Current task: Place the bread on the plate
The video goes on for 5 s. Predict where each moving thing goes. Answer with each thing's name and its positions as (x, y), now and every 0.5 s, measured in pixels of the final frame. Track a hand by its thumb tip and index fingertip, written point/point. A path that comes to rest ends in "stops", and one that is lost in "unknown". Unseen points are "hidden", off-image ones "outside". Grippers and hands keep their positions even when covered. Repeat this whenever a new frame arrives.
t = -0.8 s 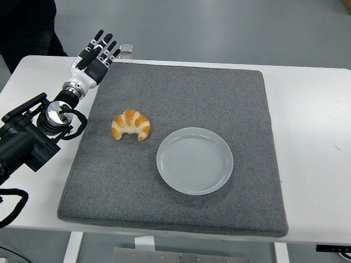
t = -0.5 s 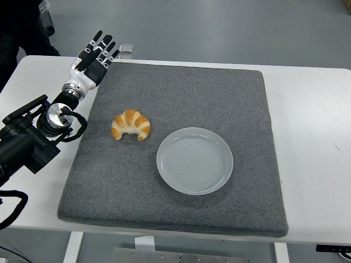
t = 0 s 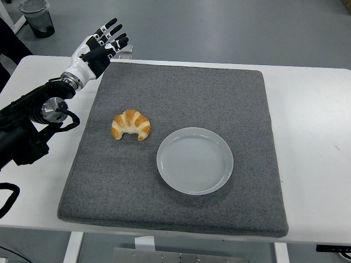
golden croissant: (131, 124) (131, 124) (131, 124) (131, 124) (131, 124) (131, 124) (131, 124) (132, 123) (132, 121) (138, 89) (141, 59)
black and white robot hand: (127, 40)/(116, 20) (143, 52)/(138, 19) (148, 105)/(166, 66) (136, 124)/(163, 89) (131, 134)/(159, 101) (130, 139)/(158, 108) (131, 139)/(156, 113) (134, 135)/(152, 118) (135, 130)/(150, 118) (142, 98)/(159, 86) (146, 70)/(163, 55)

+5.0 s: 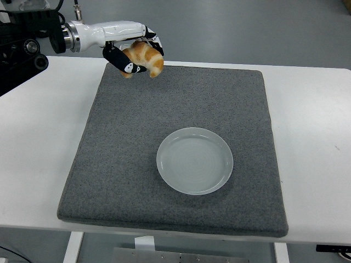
golden croissant: (141, 59) (174, 63) (217, 94) (227, 131) (211, 155) (199, 162) (195, 163) (196, 161) (197, 159) stops
black and white robot hand: (146, 70)/(163, 55) (178, 75)/(198, 60) (219, 105)/(244, 94) (229, 141)/(255, 133) (212, 164)/(235, 159) (200, 169)/(221, 165) (196, 170)/(217, 166) (194, 172)/(224, 161) (198, 168)/(241, 142) (226, 130)/(262, 85) (213, 62)/(219, 24)

